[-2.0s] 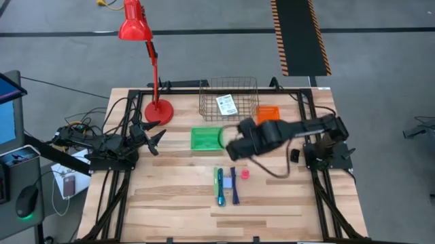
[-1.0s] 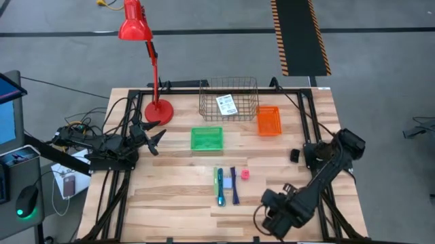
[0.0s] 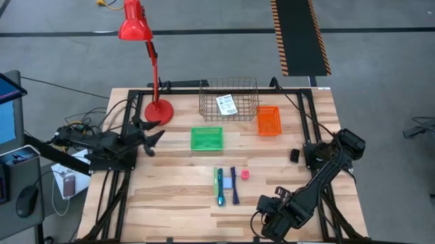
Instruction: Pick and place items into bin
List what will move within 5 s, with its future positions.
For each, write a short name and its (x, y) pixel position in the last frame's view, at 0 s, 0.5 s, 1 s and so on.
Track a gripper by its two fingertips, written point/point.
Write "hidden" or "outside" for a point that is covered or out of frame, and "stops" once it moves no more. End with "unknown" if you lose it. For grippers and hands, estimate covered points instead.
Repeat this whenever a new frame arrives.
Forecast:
robot's left gripper: (161, 121)/(164, 129) (168, 147)/(168, 156) (164, 174)/(164, 183) (168, 183)/(166, 193) (175, 178)/(171, 187) (175, 182)/(168, 190) (180, 171)/(172, 179) (177, 184)/(168, 189) (176, 190)/(167, 194) (170, 189)/(159, 194) (166, 173)/(157, 180)

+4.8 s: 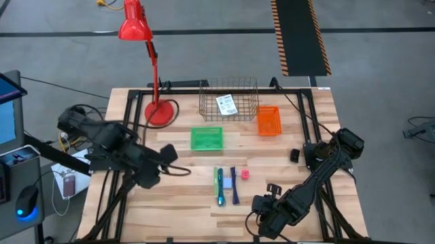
robot's left gripper: (170, 176)/(159, 183) (170, 177)/(160, 184) (168, 182)/(158, 188) (163, 149)/(157, 159) (167, 153)/(162, 165) (178, 158)/(172, 169) (192, 172)/(184, 179) (201, 169)/(192, 175) (211, 159)/(202, 165) (217, 141)/(209, 149) (220, 139)/(212, 147)
robot's right gripper: (260, 214)/(261, 208) (260, 215)/(261, 208) (259, 216)/(260, 209) (259, 216)/(260, 209) (259, 216)/(260, 209) (261, 214)/(262, 207) (272, 207)/(273, 201) (279, 190)/(280, 184) (289, 176)/(290, 170) (293, 172)/(294, 165) (294, 172)/(294, 165)

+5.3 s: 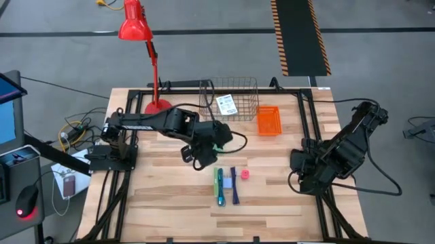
robot's left gripper: (223, 147)/(213, 153) (222, 151)/(212, 156) (223, 150)/(214, 155) (225, 150)/(217, 157) (225, 149)/(217, 157) (225, 149)/(217, 157) (224, 149)/(215, 154) (227, 149)/(217, 152) (224, 157)/(214, 158) (222, 169)/(212, 169) (222, 175)/(212, 175)
robot's right gripper: (294, 172)/(294, 165) (294, 172)/(294, 165) (294, 172)/(294, 165) (294, 172)/(294, 165) (290, 175)/(290, 168) (280, 187)/(279, 180) (275, 193)/(275, 186) stops

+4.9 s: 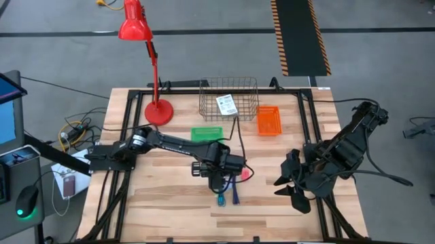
robot's left gripper: (222, 174)/(213, 174) (222, 178)/(212, 178) (222, 179)/(213, 179) (222, 180)/(212, 180) (223, 180)/(213, 180) (223, 180)/(213, 180) (220, 180)/(214, 180) stops

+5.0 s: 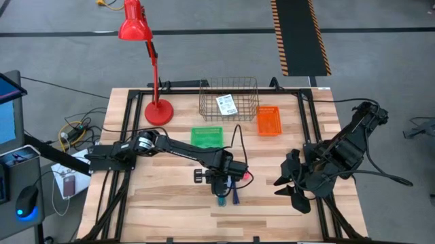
light green stick in clear wrapper: hidden hidden hidden hidden (216, 121) (221, 103) (226, 86) stops
robot's left gripper: (219, 182)/(216, 182) (218, 183)/(215, 184) (211, 180)/(210, 181) (212, 163)/(211, 163) (211, 105)/(210, 106) (220, 79)/(220, 80) (223, 82)/(223, 83) stops

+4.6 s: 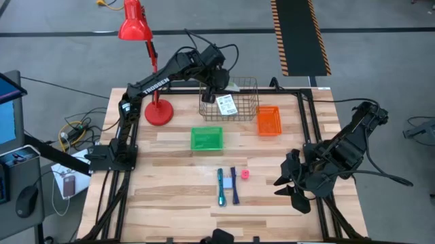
light green stick in clear wrapper: (227, 87) (227, 86) (224, 95) (222, 111) stops
robot's left gripper: (224, 83)/(223, 86) (223, 82)/(223, 84) (222, 82)/(222, 87) (220, 80)/(220, 87) (203, 92)/(204, 99) (187, 92)/(190, 100) (142, 88)/(145, 95) (135, 86)/(137, 93) stops
robot's right gripper: (275, 193)/(274, 186) (275, 193)/(274, 186) (275, 193)/(274, 186) (275, 193)/(274, 186) (275, 193)/(274, 186) (275, 193)/(274, 186) (275, 193)/(274, 186) (274, 193)/(275, 187) (264, 179)/(265, 173) (247, 167)/(248, 161) (240, 164)/(240, 159)

